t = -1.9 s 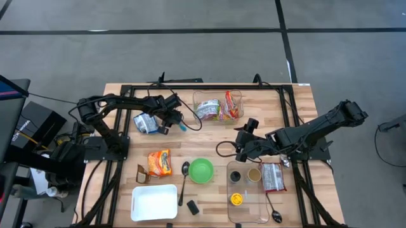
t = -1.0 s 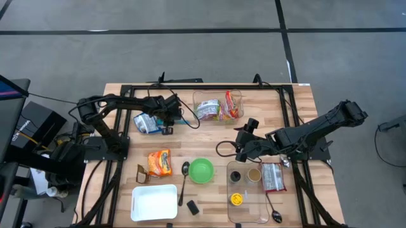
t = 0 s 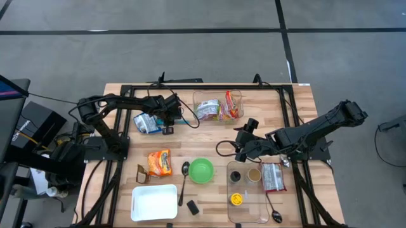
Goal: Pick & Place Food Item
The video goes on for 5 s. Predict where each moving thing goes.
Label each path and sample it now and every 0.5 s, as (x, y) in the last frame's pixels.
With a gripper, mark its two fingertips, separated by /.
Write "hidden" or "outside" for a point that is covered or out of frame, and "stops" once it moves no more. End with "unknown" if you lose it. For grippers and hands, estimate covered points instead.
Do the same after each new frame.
teal plastic spoon: (170, 121) (171, 120) (173, 116) (171, 117) (168, 138) (160, 160) (154, 181) (156, 189) (157, 195) (156, 198) (156, 199)
robot's left gripper: (173, 122)/(173, 124) (173, 122)/(173, 123) (176, 115)/(176, 116) (179, 116)/(179, 117) (175, 137)/(175, 138) (168, 160)/(168, 160) (161, 178)/(160, 179) (162, 185)/(162, 186) (159, 195)/(159, 196) (156, 200)/(156, 200) (154, 200)/(154, 201)

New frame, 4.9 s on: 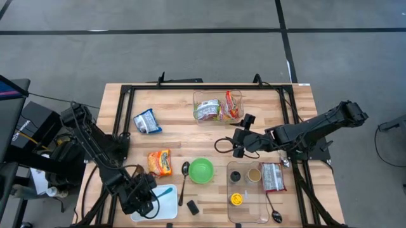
robot's left gripper: (154, 199)/(154, 200) (153, 199)/(154, 202) (162, 197)/(162, 198) (163, 170)/(163, 170) (149, 166)/(149, 166) (137, 168)/(137, 168) (140, 173)/(140, 173) (138, 175)/(138, 175) (136, 174)/(136, 174) (135, 174)/(135, 174) (134, 175)/(137, 178)

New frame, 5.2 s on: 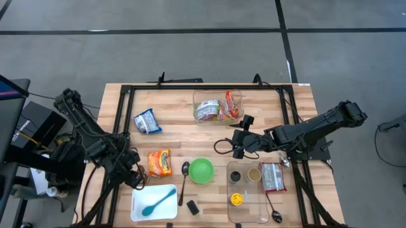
small brown open carton: (142, 175) (142, 175) (142, 175) (142, 176) (143, 176) (143, 176) (142, 176) (143, 175) (154, 174) (164, 164) (170, 154)
robot's left gripper: (133, 181)/(137, 184) (131, 180)/(134, 182) (132, 177)/(135, 178) (135, 175)/(137, 176) (136, 175)/(136, 175) (136, 175)/(136, 175) (136, 176)/(136, 176) (144, 177)/(144, 177) (152, 176)/(152, 176) (161, 168)/(161, 168) (167, 156)/(167, 156)

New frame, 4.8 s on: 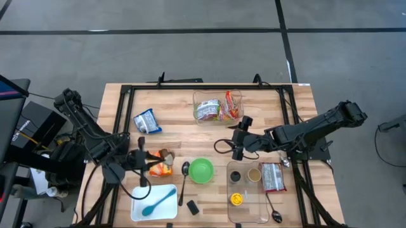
small brown open carton: (167, 157) (175, 149) (184, 149) (194, 152) (203, 155) (212, 157) (213, 156) (213, 158) stops
robot's left gripper: (166, 159)/(166, 159) (175, 149)/(175, 149) (185, 150)/(185, 150) (197, 152)/(197, 152) (205, 154)/(205, 154) (210, 158)/(210, 158) stops
robot's right gripper: (224, 140)/(228, 128) (219, 139)/(223, 127) (218, 136)/(223, 124) (216, 138)/(217, 125) (217, 146)/(215, 133) (218, 151)/(215, 139) (216, 153)/(213, 141) (215, 158)/(211, 146) (210, 161)/(206, 149) (213, 164)/(208, 154) (212, 163)/(209, 156)

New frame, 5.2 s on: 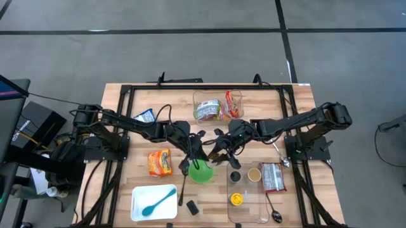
small brown open carton: (213, 160) (213, 160) (215, 160) (216, 158) (218, 155) (223, 148) (235, 171) (243, 186) (245, 191) stops
robot's left gripper: (209, 160)/(209, 160) (209, 160)/(209, 160) (209, 160)/(209, 160) (210, 158)/(208, 161) (206, 148)/(203, 154) (206, 139)/(205, 144) (206, 135)/(205, 140) (206, 135)/(206, 140) (208, 134)/(207, 139) stops
robot's right gripper: (212, 162)/(209, 157) (211, 161)/(210, 158) (211, 159)/(211, 159) (211, 157)/(211, 157) (213, 153)/(213, 153) (221, 147)/(221, 147) (237, 173)/(237, 173) (245, 184)/(245, 184) (246, 193)/(246, 193) (246, 194)/(246, 194) (248, 191)/(248, 191)

